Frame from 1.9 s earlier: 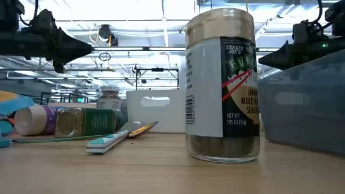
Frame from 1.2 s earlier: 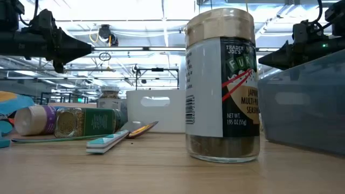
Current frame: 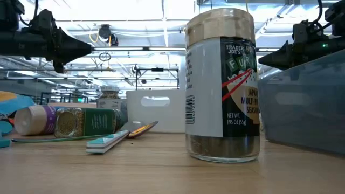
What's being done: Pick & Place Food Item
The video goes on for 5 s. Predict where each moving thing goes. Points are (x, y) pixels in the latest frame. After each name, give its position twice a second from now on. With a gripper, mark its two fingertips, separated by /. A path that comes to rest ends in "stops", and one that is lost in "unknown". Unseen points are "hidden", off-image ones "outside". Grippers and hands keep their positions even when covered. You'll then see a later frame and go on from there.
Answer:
robot's left gripper: (92, 50)/(92, 46) (92, 50)/(92, 46) (92, 50)/(92, 46) (92, 50)/(92, 46) (88, 27)/(86, 20) (84, 21)/(82, 14) (82, 14)/(78, 0) (83, 12)/outside (107, 35)/(109, 16) (116, 30)/(122, 14) (120, 34)/(125, 19)
robot's right gripper: (260, 68)/(260, 68) (259, 49)/(259, 49) (233, 12)/(233, 12) (200, 15)/(200, 15) (196, 16)/(196, 16) (197, 12)/(197, 12) outside/(199, 7) outside/(196, 12) (180, 8)/(182, 24) (206, 63)/(215, 72) (231, 81)/(244, 90)

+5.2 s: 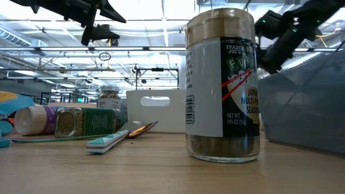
yellow and white snack bag: hidden hidden hidden hidden hidden hidden (229, 28) (219, 27) (206, 27) (193, 26) (179, 16)
robot's left gripper: (121, 37)/(127, 22) (132, 38)/(137, 22) (133, 39)/(138, 23) (133, 40)/(138, 24) (132, 40)/(138, 25) (132, 40)/(138, 25) (134, 35)/(138, 18) (152, 17)/(153, 2) (173, 16)/outside (185, 3)/outside (185, 6)/outside
robot's right gripper: (243, 89)/(256, 98) (249, 108)/(262, 119) (246, 117)/(258, 128) (241, 117)/(250, 126) (246, 121)/(247, 122) (227, 88)/(227, 88) (211, 48)/(211, 48) (196, 22)/(196, 22) (191, 3)/(191, 3) outside outside

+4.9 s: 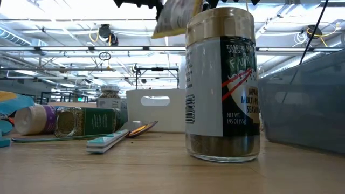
yellow and white snack bag: (178, 15) (184, 18) (185, 19) (183, 25) (181, 31) (180, 34) stops
robot's left gripper: (185, 7)/outside (184, 1)/outside outside outside (183, 8)/(183, 8) (182, 12)/(182, 12) (182, 14)/(182, 14) (181, 15)/(181, 15) (180, 17)/(180, 17) stops
robot's right gripper: outside outside outside outside outside/(185, 6) (187, 11)/(188, 20) (191, 23)/(192, 30) (191, 23)/(191, 28) (191, 25)/(191, 25) stops

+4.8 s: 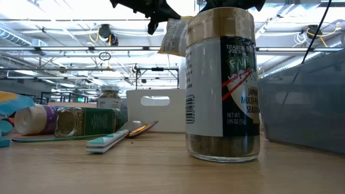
yellow and white snack bag: (178, 36) (181, 34) (181, 33) (182, 31) (181, 30) (177, 30) (172, 29) (172, 28) (172, 27) (173, 28) (174, 31)
robot's left gripper: (180, 18)/(180, 17) (180, 17)/(180, 17) (180, 17)/(180, 17) (181, 14)/(181, 8) outside (183, 2)/outside (179, 9)/(179, 1) (176, 11)/(175, 3) (176, 13)/(175, 5) (177, 19)/(177, 11) (177, 20)/(177, 14)
robot's right gripper: (191, 24)/(191, 24) (192, 19)/(192, 20) (192, 19)/(192, 19) (192, 18)/(192, 18) (192, 17)/(192, 17) (185, 17)/(185, 17) (177, 15)/(177, 15) (177, 11)/(177, 11) (177, 12)/(177, 12) (177, 13)/(177, 13) (179, 16)/(179, 16)

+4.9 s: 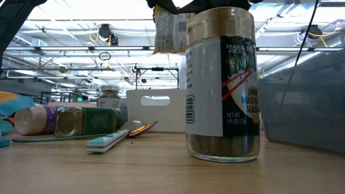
yellow and white snack bag: (174, 30) (174, 32) (172, 34) (158, 35) (144, 36) (135, 30) (126, 28) (118, 42) (124, 58) (127, 70) (128, 74)
robot's left gripper: (177, 20)/(176, 14) (177, 18)/(177, 15) (176, 19)/(176, 18) (164, 16)/(164, 16) (143, 20)/(143, 20) (134, 15)/(134, 15) (130, 13)/(130, 13) (118, 30)/(118, 30) (125, 49)/(125, 49) (131, 53)/(131, 53) (128, 64)/(128, 64)
robot's right gripper: (178, 15)/(178, 15) (178, 16)/(178, 16) (178, 16)/(178, 16) (180, 9)/(180, 17) (182, 12)/(182, 21) (183, 18)/(184, 27) (183, 18)/(183, 26) (181, 15)/(182, 24) (179, 15)/(180, 24) (181, 30)/(182, 38) (181, 30)/(183, 38)

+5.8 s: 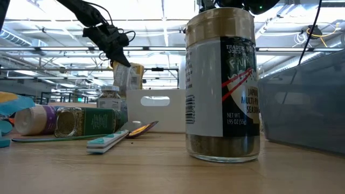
yellow and white snack bag: (128, 80) (131, 85) (132, 91) (132, 95) (131, 100) (130, 103) hidden hidden hidden hidden hidden
robot's left gripper: (131, 65)/(131, 65) (134, 71)/(134, 71) (134, 78)/(134, 78) (134, 82)/(134, 82) (134, 87)/(134, 86) (134, 90)/(134, 90) (132, 93)/(132, 92) (135, 91)/(136, 88) (136, 61)/(138, 57) (128, 34)/(129, 27) (139, 27)/(141, 17)
robot's right gripper: (184, 34)/(186, 42) (185, 36)/(187, 43) (185, 36)/(187, 43) (185, 36)/(188, 43) (185, 36)/(188, 43) (186, 37)/(188, 44) (186, 37)/(188, 44) (186, 37)/(188, 44) (186, 41)/(189, 47) (176, 41)/(179, 49) (181, 35)/(182, 45)

